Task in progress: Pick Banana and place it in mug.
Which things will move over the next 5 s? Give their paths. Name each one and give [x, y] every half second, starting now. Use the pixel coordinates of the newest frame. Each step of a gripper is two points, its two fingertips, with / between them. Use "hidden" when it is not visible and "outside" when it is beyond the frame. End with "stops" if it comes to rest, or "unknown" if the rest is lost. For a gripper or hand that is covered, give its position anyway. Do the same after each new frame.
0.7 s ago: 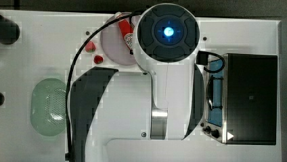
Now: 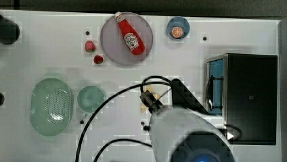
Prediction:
yellow peeled banana: [149, 99] hidden hidden hidden hidden hidden hidden hidden [94, 107] [89, 101] [92, 99]
robot gripper: [157, 122]/[182, 112] [152, 114]/[174, 103] [146, 106]/[166, 95] [143, 101]/[159, 91] [143, 100]/[155, 92] [148, 99]/[155, 94] [154, 103]/[162, 97] [131, 115]/[140, 109] [95, 112]/[104, 109] [85, 103]/[94, 103] [88, 99]/[96, 100]

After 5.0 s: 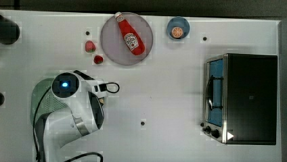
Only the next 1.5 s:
robot gripper: [89, 98]/[96, 99] [88, 98]/[103, 100] [88, 98]/[109, 101] [88, 97]/[115, 101]

